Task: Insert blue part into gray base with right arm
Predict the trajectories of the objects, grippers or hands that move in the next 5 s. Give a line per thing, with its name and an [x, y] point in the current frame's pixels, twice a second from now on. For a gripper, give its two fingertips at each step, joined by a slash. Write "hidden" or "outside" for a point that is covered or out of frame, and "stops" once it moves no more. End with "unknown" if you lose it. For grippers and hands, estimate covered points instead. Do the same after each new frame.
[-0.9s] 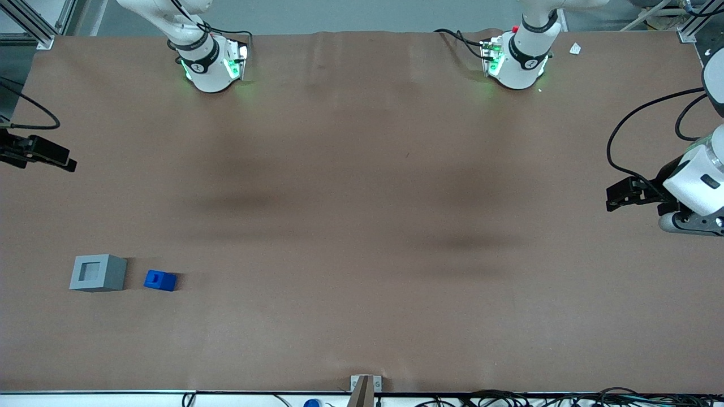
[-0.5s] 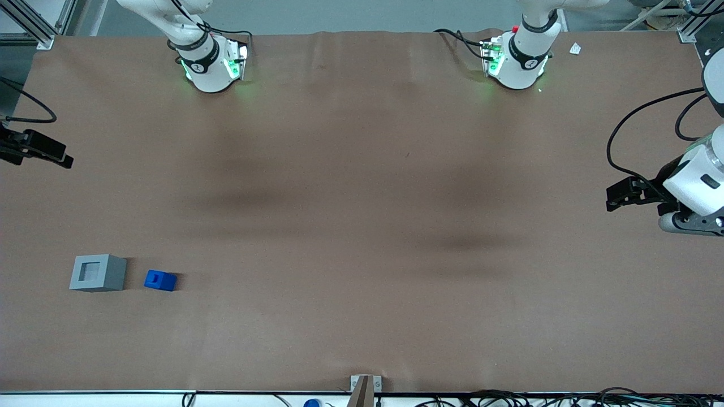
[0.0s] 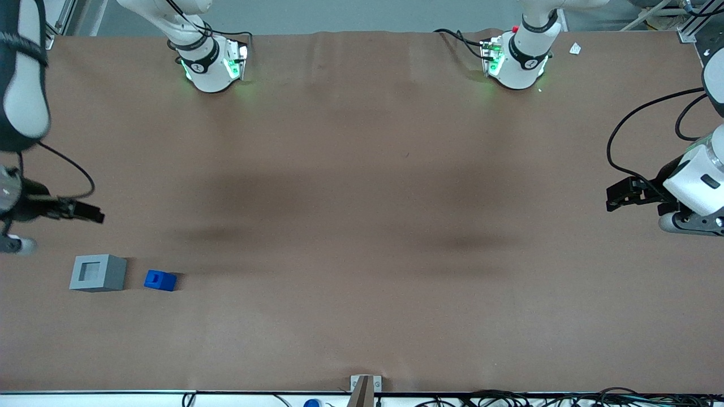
blue part: [161, 280] [161, 280] [161, 280] [161, 280] [137, 276] [103, 270] [84, 269] stops
gripper: [62, 214]/[101, 217] [112, 264]/[144, 268] [143, 279]/[172, 283] [145, 280]/[170, 284] [146, 281]/[161, 284] [88, 272]/[106, 272] [63, 273]/[81, 271] stops

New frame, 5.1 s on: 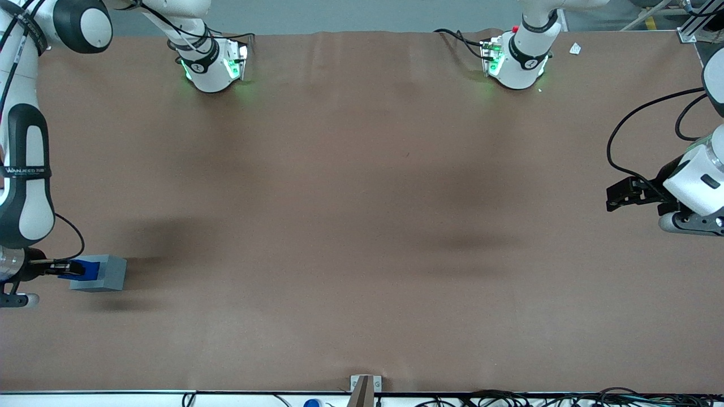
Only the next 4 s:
gripper: [66, 272]/[84, 272] [66, 272]/[84, 272] [66, 272]/[84, 272] [66, 272]/[84, 272] [75, 271]/[92, 271] [75, 271]/[93, 271] [68, 273]/[99, 273] [21, 245]/[59, 243] [3, 179]/[50, 173]

